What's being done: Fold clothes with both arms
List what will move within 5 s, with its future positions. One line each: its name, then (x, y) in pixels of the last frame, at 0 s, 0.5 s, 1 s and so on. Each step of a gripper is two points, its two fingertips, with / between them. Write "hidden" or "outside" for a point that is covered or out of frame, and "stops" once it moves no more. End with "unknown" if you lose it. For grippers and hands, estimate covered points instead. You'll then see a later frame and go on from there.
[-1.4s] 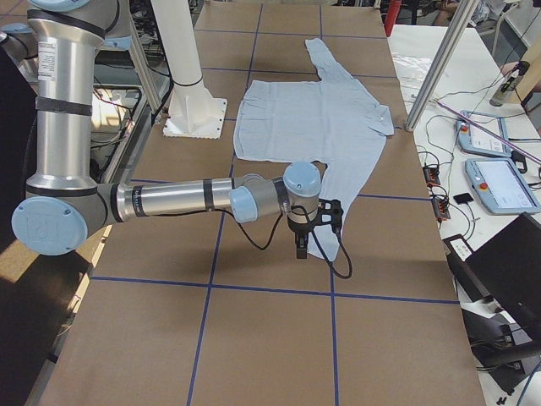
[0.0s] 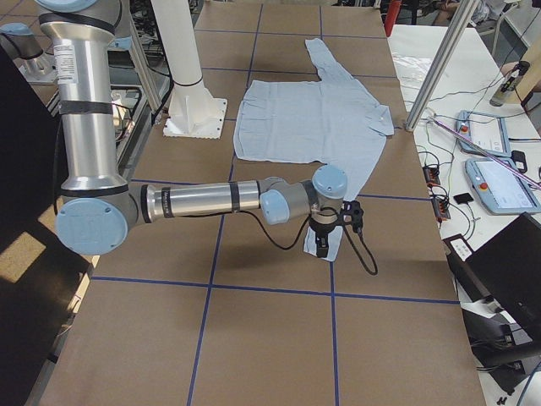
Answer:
robot's right gripper: (318, 228)/(320, 253) (330, 229)/(335, 253) (328, 242)/(333, 264) (328, 245)/(333, 266) (329, 247)/(333, 266) (330, 254)/(331, 259) (334, 244)/(334, 244) (333, 204)/(333, 204) (325, 142)/(325, 142) (333, 97)/(333, 97) (327, 77)/(327, 77)

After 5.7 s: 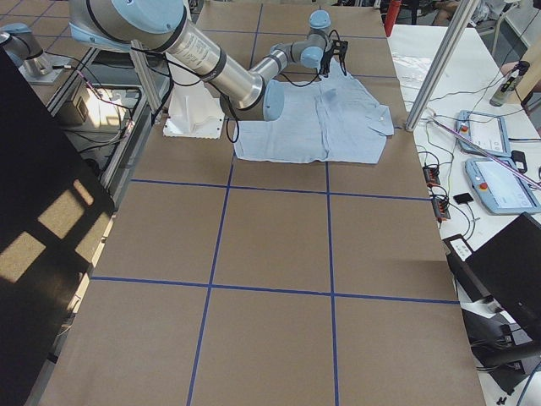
robot's left gripper: outside/(314, 4) (322, 10)/(321, 16) (324, 23)/(324, 28) (320, 33)/(320, 38) (318, 36)/(318, 40) (316, 38)/(317, 42) (316, 39)/(316, 42) (320, 40)/(320, 40) (330, 53)/(330, 53) (331, 93)/(331, 93) (323, 114)/(324, 114)
robot's right gripper: (328, 72)/(326, 77) (331, 62)/(327, 78) (332, 74)/(326, 90) (332, 84)/(326, 101) (331, 86)/(325, 103) (331, 86)/(325, 102) (331, 86)/(325, 102) (332, 86)/(326, 103) (335, 101)/(330, 119) (339, 127)/(334, 145) (341, 148)/(337, 168)

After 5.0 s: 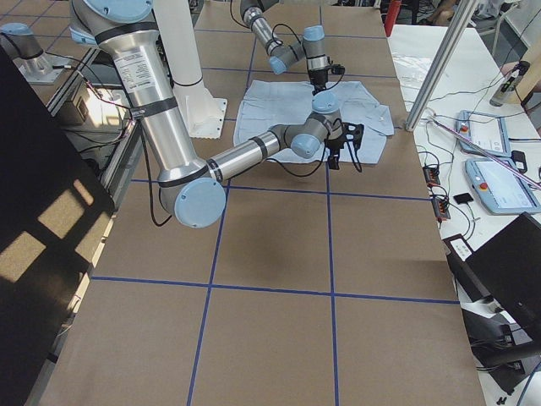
robot's left gripper: (323, 114)/(324, 114) (317, 118)/(320, 120) (312, 107)/(317, 109) (310, 90)/(312, 92) (310, 87)/(313, 90) (310, 88)/(313, 90) (310, 88)/(313, 91) (308, 87)/(311, 90) (290, 82)/(293, 85) (263, 79)/(266, 84) (251, 80)/(253, 86)
robot's right gripper: (341, 148)/(337, 168) (340, 154)/(335, 173) (323, 144)/(315, 162) (274, 139)/(264, 154) (249, 145)/(240, 157) (248, 150)/(239, 161) (246, 157)/(244, 159) (243, 158)/(243, 158) (233, 156)/(233, 156) stops

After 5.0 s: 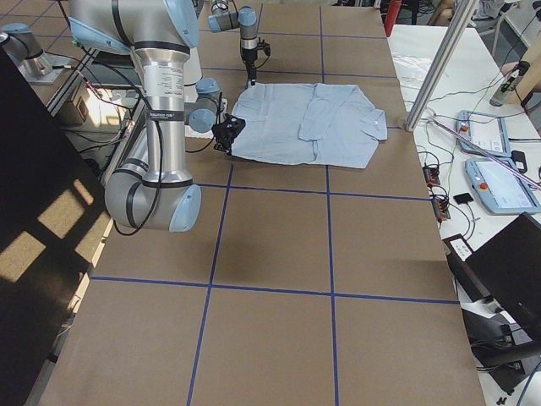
light blue shirt: (308, 125) (308, 125) (308, 125) (307, 125) (308, 123) (314, 123) (321, 122) (326, 122) (330, 123) (334, 124) (335, 124)
robot's left gripper: (251, 80)/(253, 86) (250, 80)/(252, 86) (250, 83)/(252, 86) (250, 83)/(250, 83) (244, 72)/(244, 72) (262, 61)/(262, 61) (297, 50)/(297, 50) (323, 55)/(323, 55) (342, 65)/(342, 65) (351, 75)/(351, 75) (353, 77)/(353, 77)
robot's right gripper: (231, 155)/(230, 155) (231, 154)/(231, 155) (231, 153)/(230, 154) (230, 151)/(230, 151) (228, 142)/(228, 142) (246, 132)/(246, 132) (275, 119)/(274, 120) (303, 128)/(303, 128) (330, 138)/(330, 138) (349, 145)/(349, 146) (355, 151)/(355, 151)

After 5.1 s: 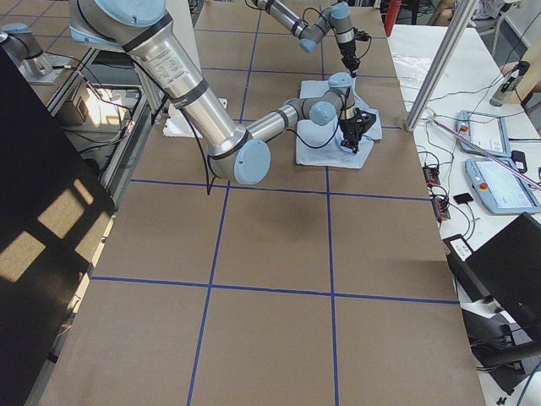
light blue shirt: (336, 124) (336, 125) (336, 125) (336, 125) (336, 125) (336, 125) (335, 125) (335, 125) (335, 125) (306, 135) (277, 145)
robot's left gripper: (353, 78)/(353, 78) (354, 79)/(354, 79) (352, 81)/(352, 81) (352, 76)/(355, 77) (350, 70)/(354, 71) (351, 66)/(355, 67) (352, 65)/(355, 66) (352, 64)/(355, 65) (352, 64)/(355, 65) (347, 63)/(351, 64) (329, 67)/(332, 67)
robot's right gripper: (356, 152)/(356, 152) (356, 157)/(356, 157) (357, 156)/(354, 160) (346, 146)/(339, 155) (311, 153)/(302, 165) (304, 156)/(295, 167) (303, 158)/(294, 168) (299, 161)/(299, 161) (288, 154)/(288, 154) (237, 151)/(237, 151) (195, 153)/(195, 153)

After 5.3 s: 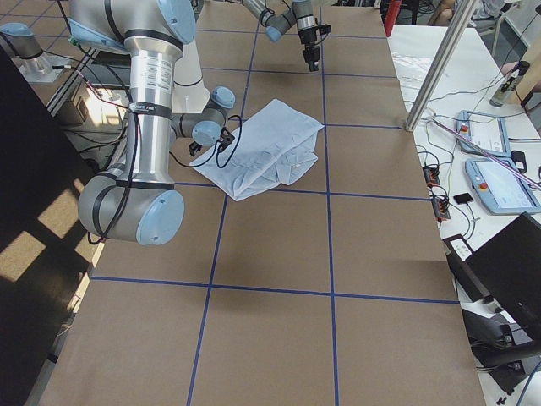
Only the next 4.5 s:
light blue shirt: (260, 151) (262, 151) (263, 151) (264, 150) (269, 146) (274, 142) (293, 133) (311, 125) stops
robot's left gripper: (313, 73)/(316, 72) (288, 86)/(294, 87) (273, 97)/(279, 100) (269, 102)/(275, 104) (273, 104)/(276, 104) (292, 96)/(292, 96) (334, 95)/(334, 95) (358, 96)/(358, 96) (354, 89)/(357, 92) (337, 71)/(338, 74)
robot's right gripper: (198, 151)/(194, 155) (246, 135)/(232, 149) (284, 134)/(272, 150) (287, 135)/(276, 151) (288, 136)/(276, 152) (288, 136)/(276, 152) (288, 135)/(276, 151) (291, 133)/(280, 149) (296, 126)/(286, 142) (283, 122)/(277, 137)

